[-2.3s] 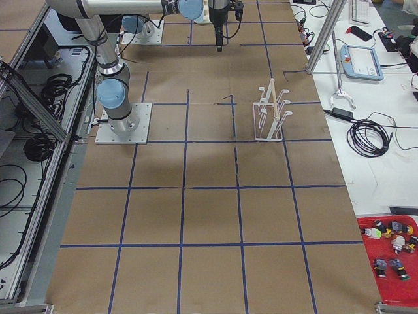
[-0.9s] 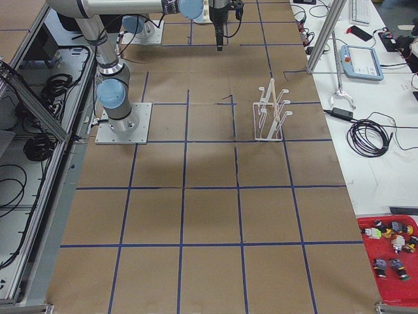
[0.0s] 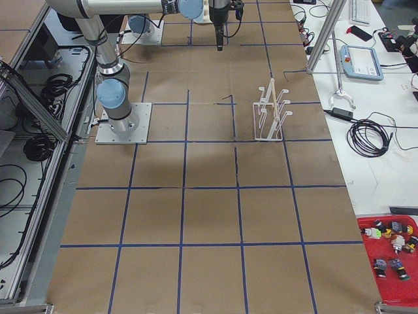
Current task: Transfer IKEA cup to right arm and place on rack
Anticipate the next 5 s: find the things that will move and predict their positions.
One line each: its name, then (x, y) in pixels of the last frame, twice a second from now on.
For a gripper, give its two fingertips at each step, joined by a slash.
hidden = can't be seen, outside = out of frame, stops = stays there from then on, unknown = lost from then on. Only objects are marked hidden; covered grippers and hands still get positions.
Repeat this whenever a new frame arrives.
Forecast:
robot's left gripper: outside outside outside outside/(221, 2) (223, 4)/(223, 11) (221, 10)/(221, 16) (221, 12)/(221, 16) (220, 13)/(220, 13) (221, 4)/(221, 5) outside outside
robot's right gripper: (220, 38)/(220, 51) (220, 38)/(220, 50) (221, 38)/(221, 50) (239, 30)/(235, 45) (245, 28)/(238, 46) (242, 16)/(233, 35) (238, 18)/(228, 35) (237, 15)/(228, 33) (235, 14)/(228, 32) (237, 13)/(230, 32) (238, 7)/(232, 28)

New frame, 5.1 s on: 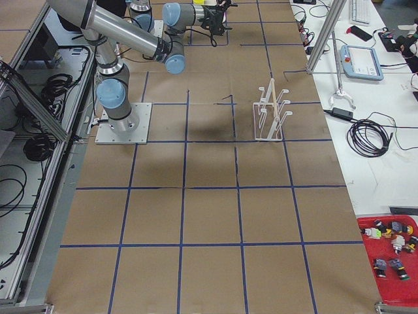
white cup: hidden hidden (257, 5) (253, 9) (248, 16) (242, 23) stops
robot's left gripper: outside outside outside (249, 8)/(249, 8) (241, 13)/(240, 13) (234, 23)/(233, 23) (234, 24)/(234, 25) (236, 22)/(236, 22) stops
robot's right gripper: (238, 7)/(232, 28) (238, 10)/(233, 30) (239, 10)/(233, 30) (241, 16)/(234, 35) (244, 22)/(236, 39) (248, 16)/(239, 33) (248, 16)/(239, 32) (247, 19)/(238, 35) (248, 20)/(238, 36) (250, 18)/(241, 34) (251, 17)/(242, 33)

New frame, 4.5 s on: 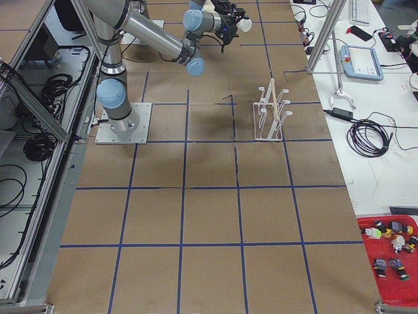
white cup: (244, 24) (245, 24) (245, 24) (245, 23) (245, 23) (246, 23) (246, 23) (246, 23) (255, 30) (265, 36) (274, 43)
robot's left gripper: (236, 21)/(236, 21) (236, 21)/(236, 21) (236, 21)/(236, 21) (236, 20)/(236, 20) (236, 20)/(236, 20) (236, 20)/(236, 20) (239, 20)/(236, 20) (244, 15)/(233, 15) (245, 1)/(233, 2) outside outside
robot's right gripper: (250, 18)/(241, 34) (251, 17)/(242, 33) (252, 17)/(242, 33) (254, 17)/(244, 33) (253, 16)/(244, 32) (253, 18)/(246, 29) (252, 18)/(246, 29) (252, 18)/(246, 29) (256, 21)/(249, 32) (267, 31)/(264, 46) (279, 41)/(281, 54)

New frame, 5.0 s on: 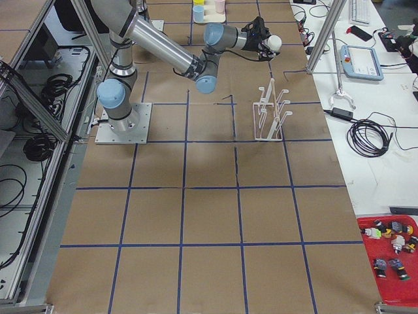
white cup: (273, 43) (281, 54) (289, 66) (293, 75) (289, 83) (284, 95) stops
robot's left gripper: outside outside outside outside outside outside outside outside outside outside (203, 0)/(203, 8)
robot's right gripper: (277, 40)/(279, 53) (294, 56)/(299, 66) (303, 67)/(308, 78) (296, 74)/(301, 84) (292, 78)/(296, 89) (290, 76)/(295, 91) (293, 61)/(299, 75) (285, 38)/(289, 56) (267, 21)/(266, 43) (258, 10)/(252, 31) (257, 8)/(250, 28)

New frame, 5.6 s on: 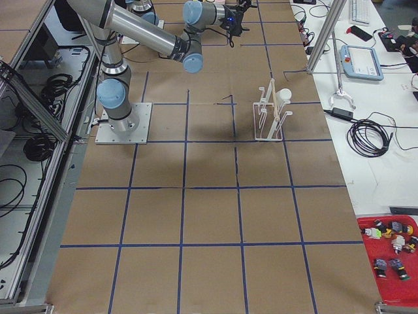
robot's left gripper: (201, 9)/(201, 16) (199, 9)/(198, 16) (199, 13)/(199, 14) (205, 6)/(205, 7) outside outside outside outside (251, 6)/(251, 5) (246, 13)/(246, 13) (245, 14)/(244, 14)
robot's right gripper: (257, 9)/(250, 29) (257, 9)/(250, 29) (257, 10)/(250, 30) (257, 9)/(250, 29) (256, 10)/(249, 30) (251, 15)/(244, 34) (248, 20)/(240, 38) (248, 20)/(239, 37) (250, 15)/(241, 32) stops

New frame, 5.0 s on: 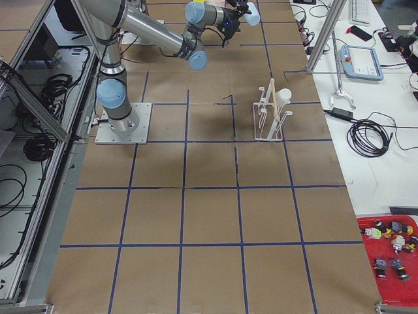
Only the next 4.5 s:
light blue cup: (251, 14) (252, 16) (252, 17) (253, 17) (253, 17) (253, 17) (253, 17) (258, 21) (262, 25) (266, 29)
robot's left gripper: (245, 14)/(245, 14) (245, 14)/(244, 14) (245, 14)/(244, 14) (245, 14)/(244, 14) (245, 13)/(245, 13) (245, 13)/(245, 13) (245, 13)/(245, 13) (249, 12)/(243, 12) (253, 6)/(240, 6) outside
robot's right gripper: (251, 14)/(241, 30) (255, 13)/(245, 29) (259, 12)/(249, 28) (260, 12)/(250, 27) (260, 11)/(250, 26) (260, 10)/(251, 25) (259, 12)/(252, 24) (259, 12)/(252, 24) (260, 13)/(254, 26) (270, 22)/(266, 36)

